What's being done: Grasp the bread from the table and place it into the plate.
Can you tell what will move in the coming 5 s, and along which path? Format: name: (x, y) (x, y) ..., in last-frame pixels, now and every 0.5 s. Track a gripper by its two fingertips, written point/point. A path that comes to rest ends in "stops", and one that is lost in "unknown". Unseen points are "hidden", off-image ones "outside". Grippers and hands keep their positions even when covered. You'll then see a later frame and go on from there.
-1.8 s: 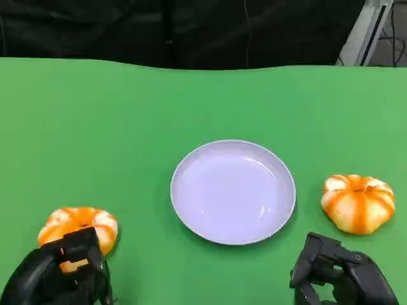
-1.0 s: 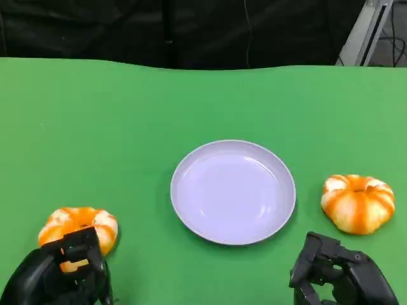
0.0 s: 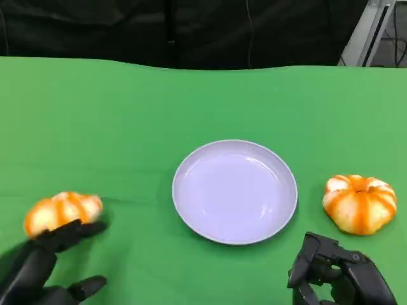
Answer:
orange-striped ring bread: (64, 218) (39, 233) (57, 261) (65, 272) (65, 272) (65, 272) (65, 272) (65, 272) (65, 272) (68, 269) (70, 268)
left black gripper: (105, 280)/(106, 226) (104, 272)/(111, 202) (109, 267)/(115, 198) (102, 269)/(106, 198) (80, 298)/(99, 238) (58, 304)/(88, 255) (59, 295)/(80, 237) (64, 282)/(72, 213) (64, 279)/(66, 211) (67, 276)/(67, 212) (69, 274)/(72, 216)

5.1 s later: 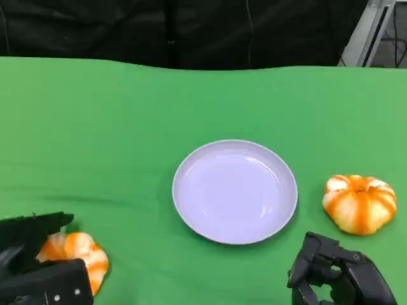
orange-striped ring bread: (70, 268) (69, 269) (69, 265) (72, 255) (83, 237) (102, 217) (141, 192) (173, 179) (206, 163) (217, 164) (219, 173)
left black gripper: (70, 274)/(73, 217) (71, 270)/(78, 228) (72, 265)/(79, 229) (77, 257)/(76, 221) (87, 242)/(87, 204) (106, 222)/(107, 184) (144, 197)/(147, 161) (175, 185)/(180, 149) (206, 168)/(211, 134) (218, 167)/(225, 135) (221, 178)/(230, 138)

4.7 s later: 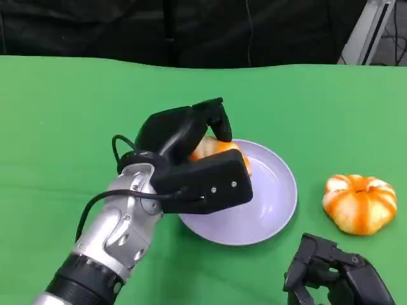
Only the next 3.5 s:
orange-striped ring bread: (216, 168) (220, 175) (225, 183) (226, 187) stops
left black gripper: (218, 172)/(226, 140) (223, 182)/(233, 137) (228, 193)/(240, 134) (234, 187)/(242, 120) (212, 163)/(221, 123) (140, 205)/(150, 204) (86, 265)/(94, 265) (82, 266)/(90, 266)

